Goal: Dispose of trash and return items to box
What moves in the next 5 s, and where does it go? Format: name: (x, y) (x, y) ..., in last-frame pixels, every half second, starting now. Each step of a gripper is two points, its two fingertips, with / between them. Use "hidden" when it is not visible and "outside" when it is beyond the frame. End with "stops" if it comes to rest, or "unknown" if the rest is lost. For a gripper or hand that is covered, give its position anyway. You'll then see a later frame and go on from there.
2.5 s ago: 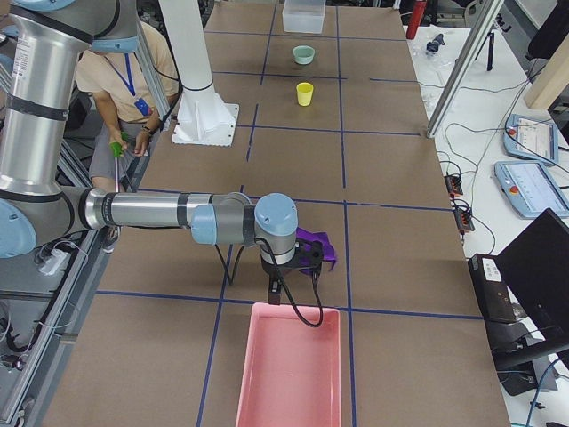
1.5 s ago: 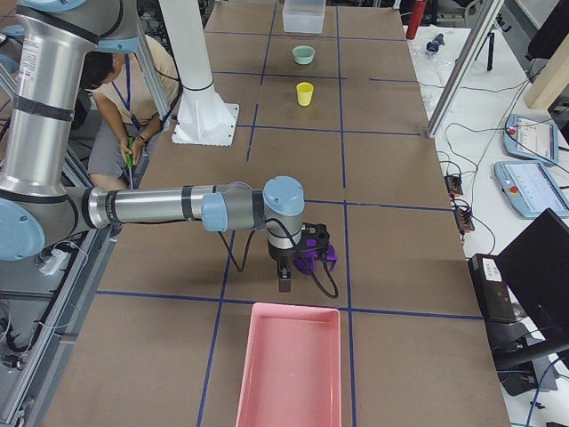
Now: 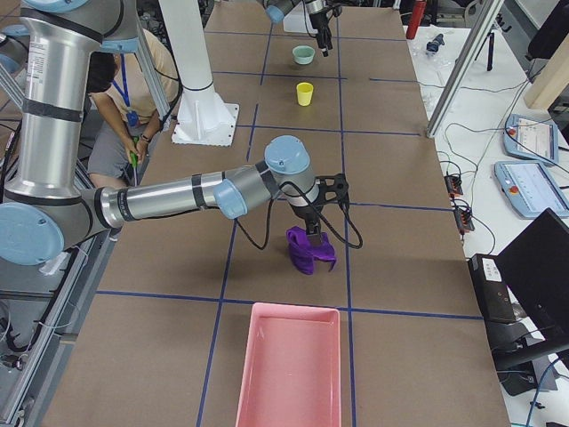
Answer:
yellow cup: (305, 93) (305, 93) (307, 88) (309, 81) (313, 55) (316, 28) (319, 2) (311, 4) (302, 6) stops
right gripper: (325, 56)/(330, 49) (312, 83)/(311, 79) (310, 80)/(309, 76) (310, 74)/(309, 70) outside outside outside outside (306, 4)/(308, 1) outside outside

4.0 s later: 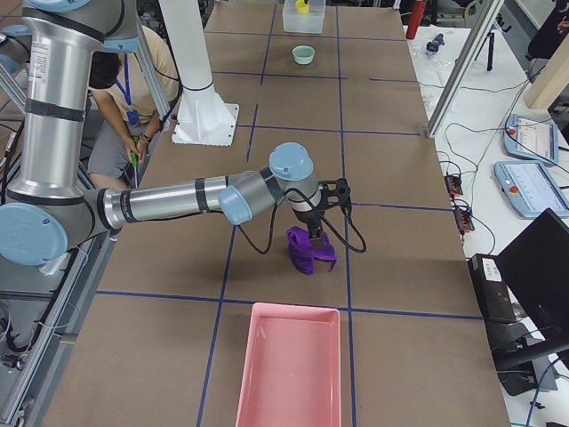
purple cloth: (310, 250) (310, 250) (310, 250) (310, 250) (310, 250) (311, 251) (312, 252) (308, 277) (295, 335) (288, 366) (288, 368)
left gripper: (317, 248)/(317, 241) (319, 242)/(318, 235) (321, 236)/(319, 230) (323, 231)/(321, 224) (307, 239)/(306, 234) (299, 245)/(298, 240) (303, 242)/(304, 240) (303, 264)/(306, 262) (296, 318)/(299, 316) (296, 326)/(299, 323) (304, 286)/(305, 281)

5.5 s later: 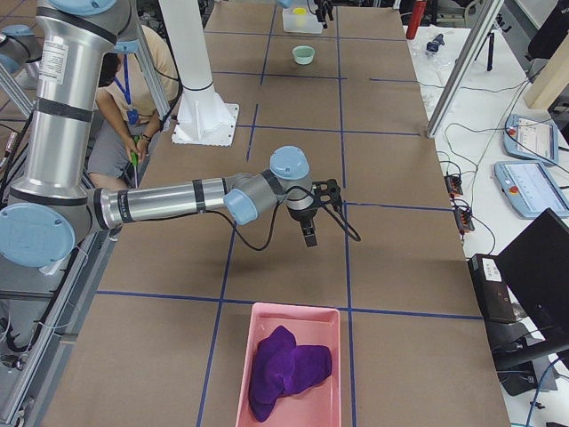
pale green bowl: (303, 55) (303, 55) (303, 55) (307, 41) (312, 22) (316, 5) (314, 2) (313, 3) (311, 9) (309, 19) (309, 19)
right gripper: (325, 28)/(332, 20) (312, 45)/(318, 38) (308, 49)/(311, 46) outside outside outside outside outside outside outside outside

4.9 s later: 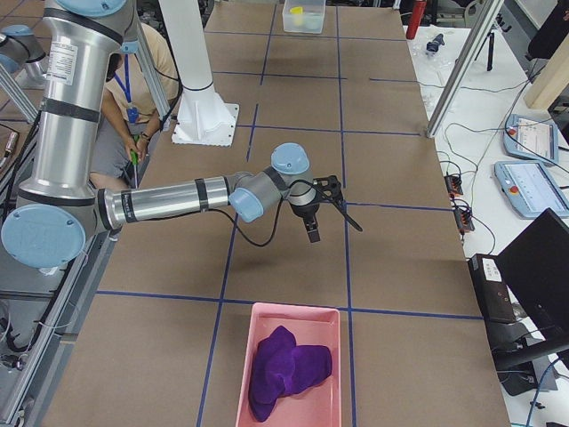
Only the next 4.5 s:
left gripper: (315, 242)/(314, 236) (307, 258)/(306, 251) (299, 274)/(298, 266) (292, 287)/(291, 279) (288, 291)/(288, 283) (285, 296)/(285, 288) stops

